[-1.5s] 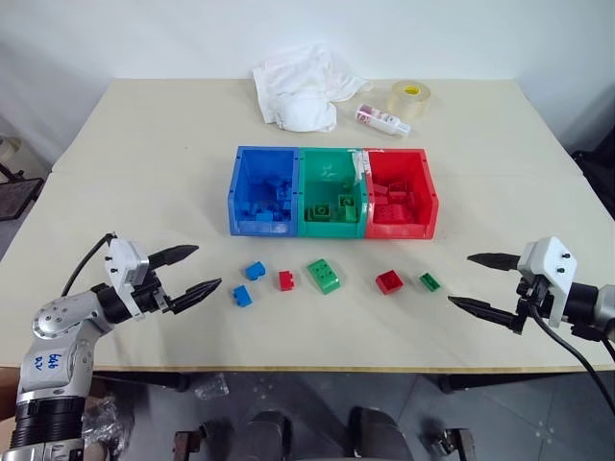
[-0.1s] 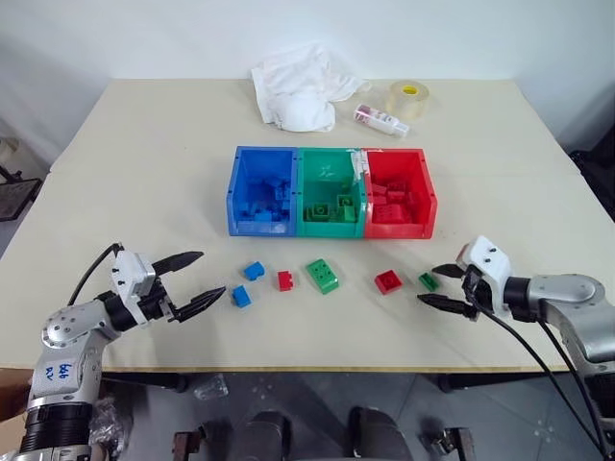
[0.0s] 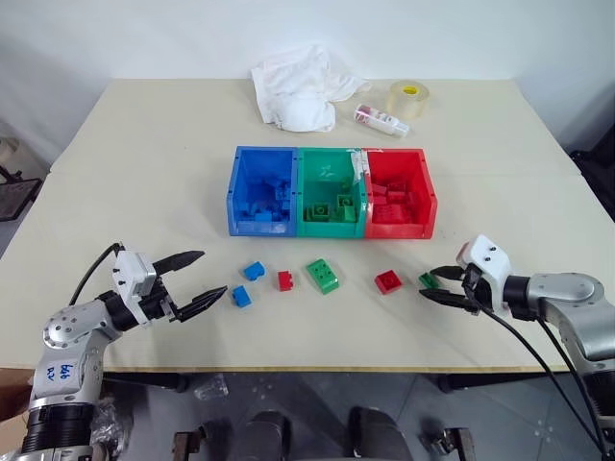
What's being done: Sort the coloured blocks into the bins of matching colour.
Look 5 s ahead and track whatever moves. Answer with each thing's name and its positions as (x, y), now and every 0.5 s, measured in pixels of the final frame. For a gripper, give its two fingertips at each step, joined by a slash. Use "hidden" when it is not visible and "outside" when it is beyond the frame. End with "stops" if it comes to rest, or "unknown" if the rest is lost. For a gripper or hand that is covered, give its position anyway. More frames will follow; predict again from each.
small green block: (429, 281) (377, 232) (326, 183) (307, 208) (318, 207) stops
square red block: (388, 282) (383, 281) (379, 280) (377, 279) (386, 281) (385, 280) (384, 280) (380, 267) (385, 176) (377, 178) (379, 178)
small blue block: (240, 297) (236, 299) (232, 301) (229, 302) (238, 298) stops
left gripper: (205, 253)/(228, 286) (209, 247)/(232, 281) (212, 241)/(235, 276) (216, 236)/(239, 271) (220, 246)/(240, 281) (219, 243)/(239, 279) (215, 250)/(236, 285) (215, 250)/(237, 285) (221, 242)/(242, 279) (224, 241)/(244, 278) (222, 247)/(242, 282)
right gripper: (430, 272)/(419, 291) (380, 222)/(368, 240) (331, 172)/(317, 189) (348, 161)/(325, 196) (399, 241)/(387, 283) (428, 264)/(415, 304) (381, 264)/(377, 301) (381, 256)/(372, 280) (398, 151)/(372, 187) (395, 211)/(381, 251) (411, 258)/(400, 299)

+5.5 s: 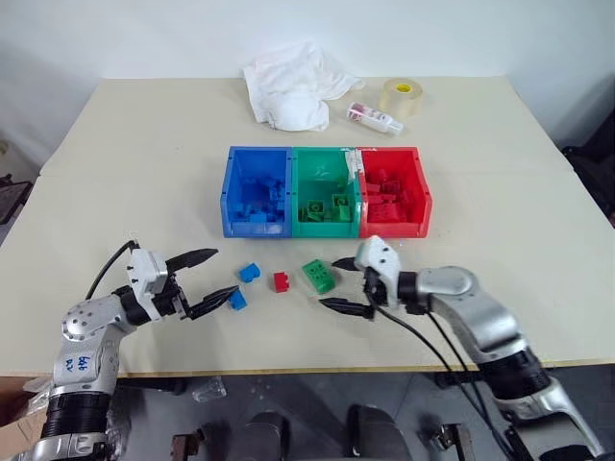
long green block: (318, 276) (322, 277) (331, 233) (315, 190) (308, 186) (312, 186) (320, 185) (321, 185) (323, 185) (324, 185) hidden
small red block: (282, 281) (281, 281) (277, 282) (274, 283) (275, 283) (279, 282) (284, 281) (284, 281) (284, 281) (324, 222) (387, 171)
left gripper: (218, 251)/(239, 286) (215, 255)/(237, 291) (218, 252)/(240, 288) (220, 249)/(243, 284) (216, 252)/(239, 287) (164, 282)/(189, 320) (253, 245)/(270, 290) (282, 261)/(289, 295) (297, 274)/(297, 293) (334, 210)/(341, 234) (403, 158)/(411, 179)
right gripper: (331, 264)/(318, 301) (307, 266)/(301, 283) (320, 222)/(308, 242) (322, 158)/(299, 192) (346, 220)/(338, 265) (394, 268)/(393, 311) (391, 263)/(389, 307) (394, 265)/(387, 309) (399, 267)/(386, 311) (415, 257)/(398, 298) (428, 258)/(404, 298)

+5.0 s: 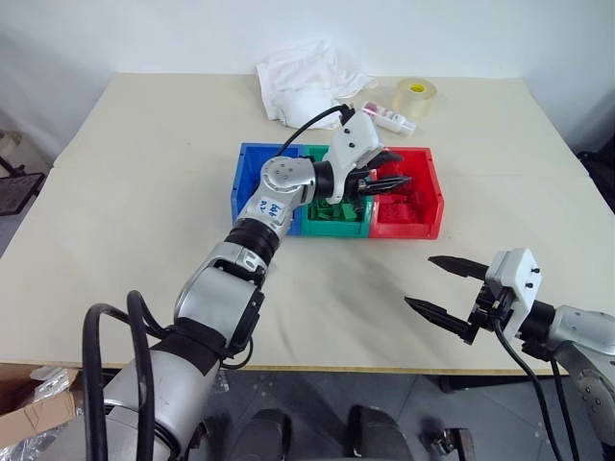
small red block: (387, 171) (397, 187) (392, 186) (398, 187) (396, 187) (397, 187) (395, 187) stops
small blue block: hidden hidden (251, 272) (256, 270) (254, 270) (258, 243) (258, 205) (248, 192) stops
small blue block: hidden hidden (237, 297) (242, 295) (241, 296) (241, 296) (238, 297) (235, 298) (236, 298) (234, 299) (244, 259)
left gripper: (403, 158)/(411, 179) (400, 134)/(421, 178) (254, 201)/(265, 241) (209, 243)/(225, 281) (241, 254)/(253, 280) (254, 235)/(262, 250) (250, 202)/(262, 225) (232, 195)/(254, 233) (188, 277)/(196, 322) (242, 271)/(251, 313) (251, 235)/(265, 271)
right gripper: (428, 258)/(404, 298) (429, 253)/(403, 293) (409, 248)/(393, 289) (397, 247)/(387, 289) (392, 254)/(383, 297) (393, 259)/(383, 302) (392, 256)/(383, 300) (391, 251)/(381, 295) (386, 252)/(379, 295) (391, 254)/(382, 296) (396, 253)/(386, 295)

